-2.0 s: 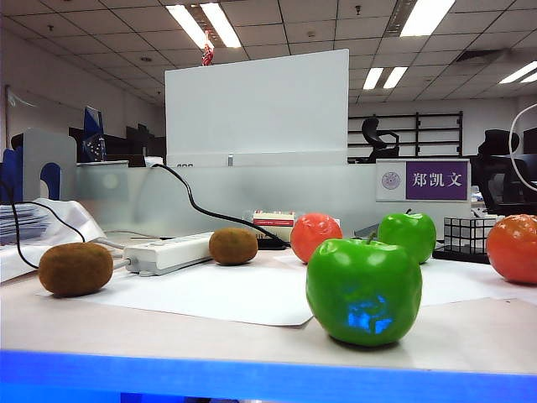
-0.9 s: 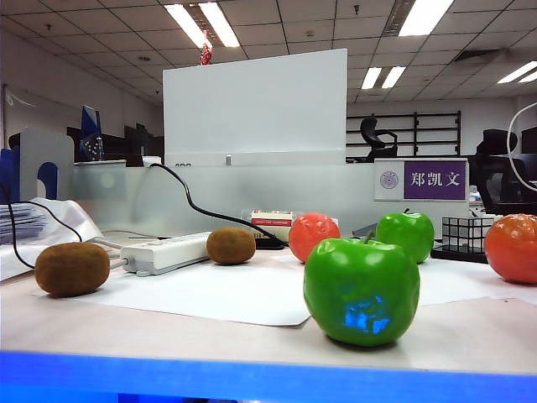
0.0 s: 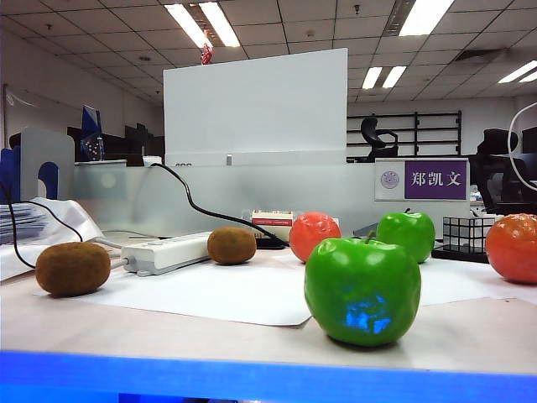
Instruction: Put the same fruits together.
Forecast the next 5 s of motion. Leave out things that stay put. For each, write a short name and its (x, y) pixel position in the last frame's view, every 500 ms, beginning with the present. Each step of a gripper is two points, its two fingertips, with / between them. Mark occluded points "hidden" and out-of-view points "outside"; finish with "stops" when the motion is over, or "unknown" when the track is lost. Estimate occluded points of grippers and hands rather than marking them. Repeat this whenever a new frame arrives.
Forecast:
brown kiwi: (75, 269) (75, 269) (75, 269) (75, 269) (77, 268) (79, 266) (72, 264) (91, 264) (176, 218) (203, 232) (218, 243)
robot's left gripper: outside outside/(27, 175) (93, 221)/(148, 215) (67, 215)/(118, 236) (57, 250)/(100, 286) (53, 244)/(98, 279) (72, 241)/(93, 256) (89, 242)/(110, 253) (173, 199)/(194, 206) (210, 226)/(229, 231) (213, 226)/(237, 233)

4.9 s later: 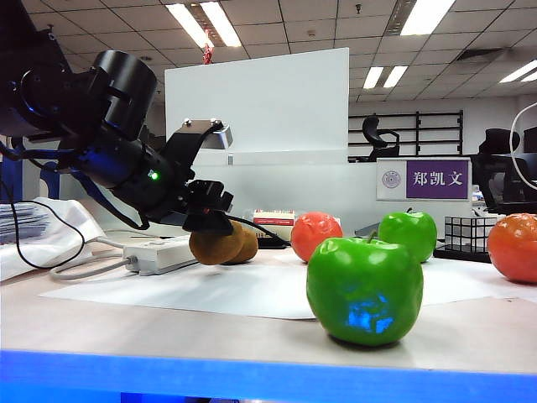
brown kiwi: (216, 242) (223, 247) (229, 253) stops
red tomato: (522, 249) (522, 249) (522, 249) (522, 249) (522, 249) (522, 249) (524, 248) (524, 246) (522, 245) (488, 238) (383, 193)
robot's left gripper: (214, 228)/(233, 233) (209, 224)/(242, 233) (206, 221)/(251, 234) (227, 186)/(270, 187) (197, 100)/(243, 104) (181, 107)/(225, 116) (179, 102)/(224, 112) (220, 110)/(255, 107) (239, 104)/(264, 79) (244, 102)/(266, 70) (235, 105)/(257, 74)
robot's right gripper: outside outside outside outside (480, 159)/outside (507, 188)/outside (512, 223)/outside (506, 232)/outside (505, 244)/outside (498, 241)/outside (376, 186)/(420, 194)

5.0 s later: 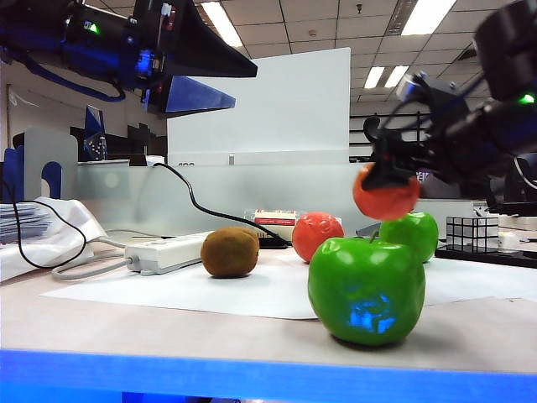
red tomato: (386, 191) (332, 224) (328, 233) (326, 242) (326, 243) (341, 244) (328, 244) (325, 244) (336, 245) stops
green apple: (364, 291) (364, 291) (364, 291) (364, 291) (364, 291) (364, 291) (364, 291) (364, 291) (400, 291) (408, 292) (429, 297)
robot's left gripper: (237, 104)/(259, 74) (230, 103)/(252, 73) (230, 103)/(252, 73) (230, 102)/(252, 72) (230, 97)/(252, 68) (228, 132)/(244, 96) (294, 186)/(308, 147) (310, 225)/(332, 211) (345, 278)/(374, 277) (363, 267)/(406, 280) (389, 278)/(440, 295)
robot's right gripper: (382, 192)/(427, 200) (322, 216)/(363, 225) (313, 220)/(353, 229) (308, 241)/(358, 251) (306, 231)/(356, 243) (319, 175)/(370, 190) (332, 120)/(384, 140) (407, 20)/(469, 55) outside outside outside

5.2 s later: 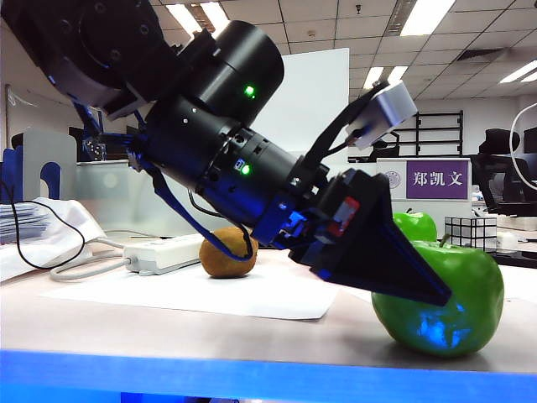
brown kiwi: (229, 253) (229, 253) (229, 253) (229, 253) (229, 253) (229, 253) (229, 253) (229, 253) (224, 253) (214, 254) (211, 254)
red tomato: (336, 245) (336, 245) (336, 245) (336, 245) (336, 245) (336, 245) (336, 245) (336, 245) (316, 245) (280, 246) (271, 246)
green apple: (437, 299) (446, 280) (455, 218) (447, 189) (438, 190) (430, 199) (431, 207) (422, 207) (413, 218) (392, 236) (377, 241)
robot's left gripper: (401, 284)/(456, 305) (409, 285)/(454, 305) (424, 213)/(474, 220) (414, 178)/(467, 188) (406, 186)/(459, 200) (406, 190)/(459, 204) (408, 196)/(461, 211) (401, 197)/(453, 211) (398, 198)/(462, 216) (402, 181)/(468, 196) (393, 60)/(455, 68)

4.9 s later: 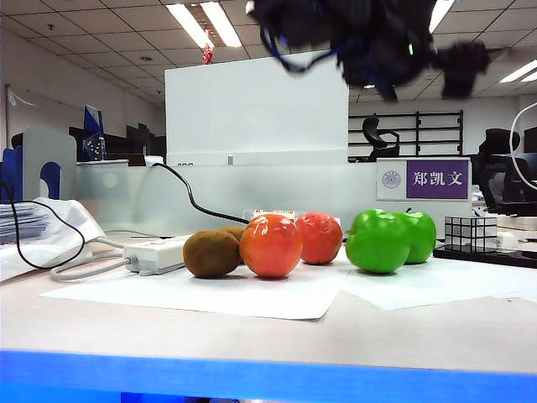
robot's left gripper: (405, 79)/(469, 85) (315, 38)/(366, 50) outside outside outside outside outside outside outside/(0, 135) stops

